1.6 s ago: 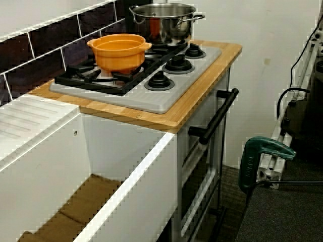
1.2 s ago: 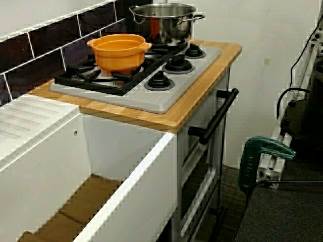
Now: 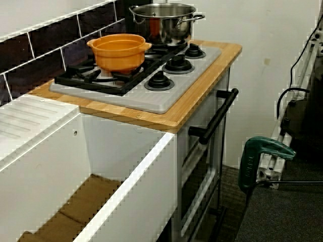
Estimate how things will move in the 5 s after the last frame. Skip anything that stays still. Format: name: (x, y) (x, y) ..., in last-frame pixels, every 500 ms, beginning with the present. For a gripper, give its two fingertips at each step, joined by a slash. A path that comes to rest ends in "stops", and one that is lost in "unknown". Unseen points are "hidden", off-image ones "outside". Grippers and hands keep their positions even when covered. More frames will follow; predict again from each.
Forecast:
black robot gripper: outside outside outside outside (82, 20)/(110, 21) (82, 24)/(110, 25) (81, 31)/(110, 31) (81, 39)/(110, 38) (82, 45)/(110, 43) (82, 51)/(110, 48) (86, 52)/(107, 50)

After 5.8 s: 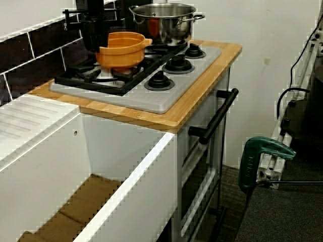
orange pot: (120, 50) (124, 50) (126, 41) (128, 34) (127, 32) (119, 40) (118, 45) (119, 51) (119, 54) stops
black robot gripper: (94, 52)/(102, 51) (98, 51)/(106, 50) (100, 40)/(108, 39) (103, 33)/(112, 32) (101, 31)/(110, 31) (94, 38)/(103, 37) (93, 42)/(101, 41) (88, 44)/(107, 41) (90, 44)/(114, 41) (99, 41)/(124, 39) (109, 38)/(133, 37)

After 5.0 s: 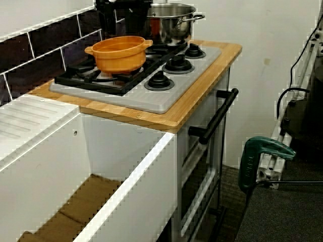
orange pot: (119, 54) (119, 54) (119, 54) (119, 54) (119, 54) (119, 54) (119, 54) (119, 54) (119, 54) (113, 56) (107, 58)
black robot gripper: (109, 38)/(133, 37) (116, 35)/(140, 37) (120, 33)/(144, 37) (123, 33)/(144, 37) (125, 33)/(144, 38) (124, 35)/(143, 38) (124, 38)/(143, 41) (125, 43)/(143, 45) (125, 48)/(142, 50) (123, 49)/(135, 50) (121, 50)/(128, 49)

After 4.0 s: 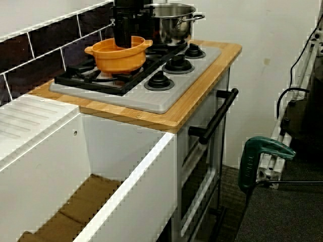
orange pot: (119, 54) (113, 56) (107, 58) (104, 53) (102, 43) (100, 34) (97, 26) (91, 20) (87, 15) (84, 10) (85, 11)
black robot gripper: (125, 48)/(142, 50) (123, 49)/(135, 50) (121, 50)/(128, 49) (120, 46)/(125, 44) (120, 37)/(126, 36) (120, 28)/(127, 28) (118, 21)/(126, 22) (113, 16)/(121, 18) (109, 13)/(117, 15) (105, 10)/(113, 13) (106, 12)/(113, 14)

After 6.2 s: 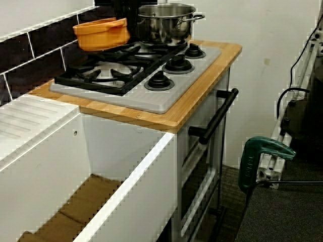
orange pot: (102, 34) (113, 40) (119, 50) (122, 54) (122, 54) (122, 54) (122, 54) (122, 54) (122, 54) (125, 53) (127, 53)
black robot gripper: (124, 32)/(133, 34) (132, 37)/(143, 39) (127, 39)/(151, 41) (122, 37)/(153, 39) (112, 32)/(142, 35) (100, 29)/(130, 32) (97, 38)/(125, 36) (96, 50)/(122, 43) (97, 59)/(121, 48) (103, 62)/(123, 52) (108, 65)/(125, 55)

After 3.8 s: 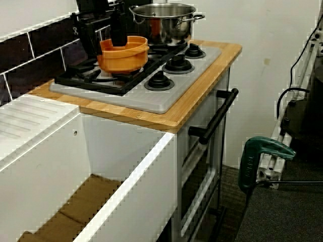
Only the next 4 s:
orange pot: (122, 54) (124, 54) (126, 53) (128, 53) (132, 53) (130, 49) (126, 43) (124, 39) (123, 36)
black robot gripper: (95, 57)/(120, 46) (100, 61)/(122, 50) (106, 64)/(124, 54) (110, 64)/(124, 56) (112, 63)/(122, 56) (109, 57)/(117, 52) (101, 48)/(110, 44) (96, 42)/(105, 39) (92, 36)/(101, 34)

